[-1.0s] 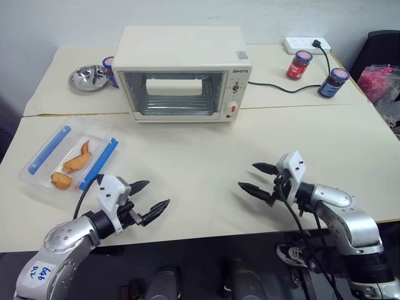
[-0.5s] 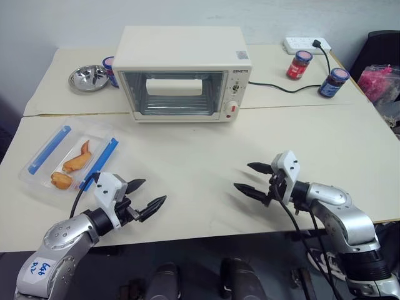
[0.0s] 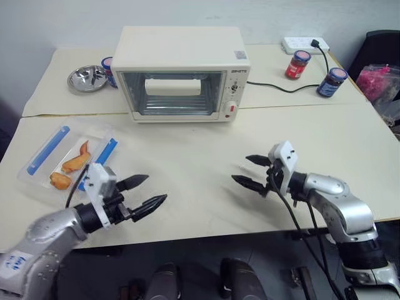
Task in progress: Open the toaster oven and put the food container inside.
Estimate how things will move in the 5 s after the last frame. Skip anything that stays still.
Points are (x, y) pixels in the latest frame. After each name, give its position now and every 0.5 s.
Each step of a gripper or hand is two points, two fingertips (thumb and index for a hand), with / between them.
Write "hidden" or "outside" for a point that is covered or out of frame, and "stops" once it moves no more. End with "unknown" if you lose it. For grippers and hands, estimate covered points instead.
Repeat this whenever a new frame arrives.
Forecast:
clear food container with blue clips: (68, 157) (64, 159) (52, 165) (51, 166) (47, 168) (49, 167) (56, 163) (63, 159) (71, 155) (76, 153) (75, 153)
glass oven door with white handle: (172, 94) (169, 94) (156, 94) (156, 96) (151, 108) (153, 115) (160, 123) (165, 134) (173, 144) stops
cream toaster oven: (181, 74) (178, 73) (164, 73) (163, 73) (159, 74) (161, 75) (169, 75) (176, 75) (184, 76) (190, 76) (189, 76)
plastic bag with pink contents: (377, 86) (374, 84) (366, 82) (365, 80) (360, 76) (362, 77) (371, 83) (378, 87) (386, 92) (390, 97) (389, 96)
left gripper: (149, 176)/(168, 195) (116, 108)/(131, 138) (92, 88)/(111, 116) (82, 69)/(104, 97) (97, 67)/(107, 77) (120, 92)/(125, 96) (129, 104)/(133, 109) (134, 116)/(138, 119) (121, 114)/(124, 118) (49, 181)/(55, 186) (47, 185)/(51, 191)
right gripper: (245, 157)/(231, 176) (217, 103)/(201, 119) (196, 91)/(180, 110) (181, 89)/(163, 111) (177, 113)/(165, 138) (190, 125)/(179, 151) (217, 128)/(207, 153) (231, 124)/(223, 151) (244, 116)/(238, 146) (239, 112)/(238, 143) (241, 113)/(237, 146)
human hand: outside (388, 67)/(386, 64) (380, 74)/(381, 67) (377, 77)/(380, 69) (373, 73)/(374, 66) (374, 73)/(374, 67) (379, 76)/(381, 70) outside outside outside outside

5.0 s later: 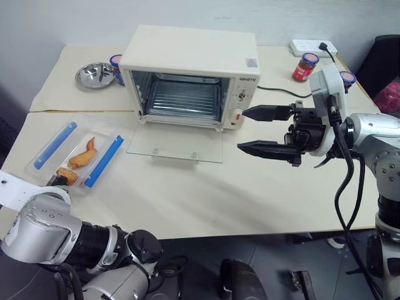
clear food container with blue clips: (75, 153) (70, 143) (91, 103) (153, 120) (165, 122) (176, 124) (175, 125) (174, 124) (171, 110) (168, 97) (169, 97)
glass oven door with white handle: (176, 143) (174, 143) (176, 143) (174, 143) (175, 144) (176, 144) (175, 144) (173, 144) (168, 145) (164, 146) (163, 137)
cream toaster oven: (189, 76) (187, 76) (190, 76) (187, 75) (189, 75) (190, 74) (188, 75) (186, 74) (179, 74) (171, 74) (173, 74)
plastic bag with pink contents: (389, 96) (385, 93) (386, 93) (385, 94) (386, 96) (388, 99) (387, 102) (386, 102) (382, 96) (378, 91) (379, 92)
left gripper: (47, 185)/(51, 191) (43, 172)/(47, 177) (59, 118)/(63, 122) (117, 118)/(121, 121) (134, 109)/(137, 113) (151, 101)/(154, 105) (151, 162)/(154, 167) (158, 150)/(161, 152) (144, 120)/(147, 123) (124, 87)/(127, 92) (99, 92)/(106, 110)
right gripper: (241, 113)/(237, 146) (244, 115)/(238, 147) (253, 121)/(246, 151) (264, 119)/(253, 147) (266, 124)/(254, 152) (268, 129)/(254, 156) (231, 164)/(229, 171) (196, 154)/(194, 157) (203, 145)/(201, 148) (215, 144)/(213, 146) (216, 140)/(214, 142)

